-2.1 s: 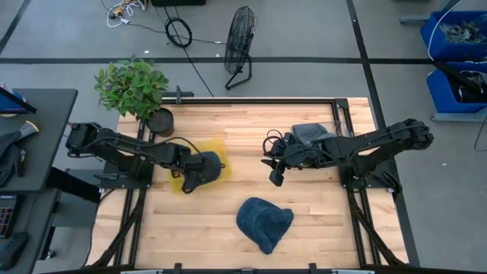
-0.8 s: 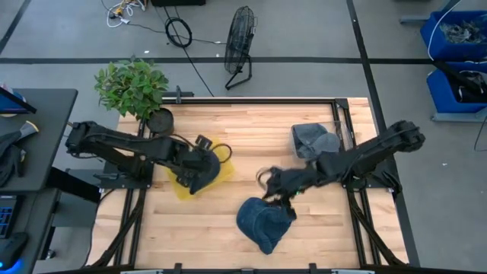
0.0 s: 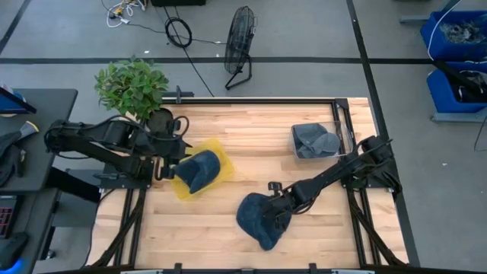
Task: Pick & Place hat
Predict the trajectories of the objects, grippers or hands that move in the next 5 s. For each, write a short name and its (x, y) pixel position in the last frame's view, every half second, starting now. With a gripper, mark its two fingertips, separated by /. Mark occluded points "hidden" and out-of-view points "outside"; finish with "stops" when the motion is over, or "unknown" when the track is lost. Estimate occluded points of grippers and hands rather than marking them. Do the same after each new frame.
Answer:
blue denim cap: (263, 219) (240, 190) (228, 150) (227, 141) (227, 148) (228, 143) (234, 128) (228, 127) (221, 127) (221, 134) (220, 141)
robot's left gripper: (193, 147)/(192, 154) (194, 148)/(195, 154) (214, 150)/(215, 156) (227, 140)/(228, 146) (224, 142)/(224, 147) (216, 149)/(217, 152) (196, 146)/(197, 148) (215, 142)/(217, 153) (222, 137)/(225, 148) (213, 126)/(217, 137) (211, 128)/(212, 135)
robot's right gripper: (266, 212)/(266, 209) (249, 184)/(249, 184) (235, 141)/(236, 141) (234, 134)/(234, 134) (232, 144)/(232, 144) (236, 136)/(236, 136) (243, 124)/(243, 124) (231, 125)/(231, 125) (232, 123)/(233, 123) (227, 129)/(228, 129) (220, 141)/(220, 141)

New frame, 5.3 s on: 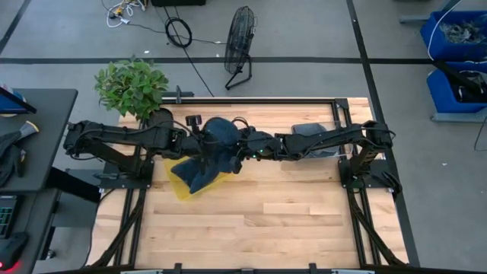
blue denim cap: (220, 145) (200, 171) (196, 174) (202, 167) (208, 175) (207, 175) (205, 171) stops
dark blue denim cap: (197, 170) (197, 170) (198, 170) (200, 170) (207, 173) (207, 173) (206, 170) stops
robot's left gripper: (211, 136)/(211, 137) (196, 167)/(196, 167) (192, 161)/(192, 162) (195, 159)/(195, 159) (205, 164)/(205, 165) (197, 169)/(197, 170) (201, 159)/(200, 167) (195, 153)/(194, 162) (165, 135)/(168, 144) (162, 129)/(164, 138) (164, 124)/(167, 133)
robot's right gripper: (223, 147)/(224, 146) (241, 153)/(243, 151) (243, 153)/(244, 151) (242, 153)/(244, 151) (242, 153)/(243, 151) (242, 153)/(244, 152) (243, 153)/(244, 152) (243, 153)/(245, 149) (264, 138)/(266, 132) (274, 160)/(273, 156) (290, 148)/(291, 145)

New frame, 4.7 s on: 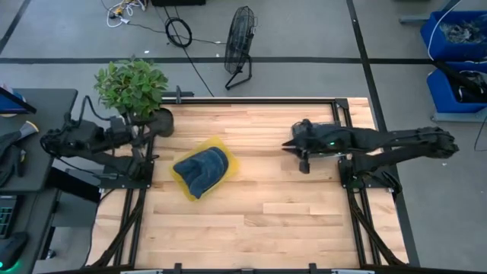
robot's left gripper: (159, 119)/(162, 129) (167, 126)/(170, 136) (173, 129)/(177, 138) (171, 128)/(175, 137) (181, 137)/(185, 145) (183, 139)/(186, 147) (184, 142)/(187, 149) (185, 142)/(187, 149) (187, 147)/(189, 155) stops
robot's right gripper: (281, 150)/(281, 146) (295, 149)/(296, 146) (302, 147)/(303, 144) (307, 145)/(307, 142) (307, 145)/(308, 142) (302, 148)/(303, 145) stops

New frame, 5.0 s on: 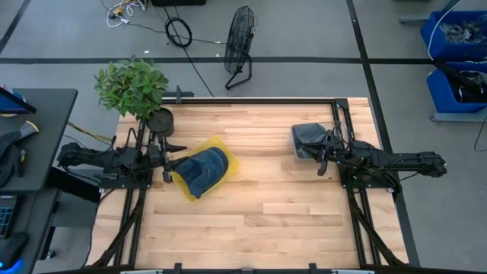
black computer mouse: (12, 250) (12, 250) (12, 250) (12, 250) (12, 250) (12, 250) (16, 250) (21, 250) stops

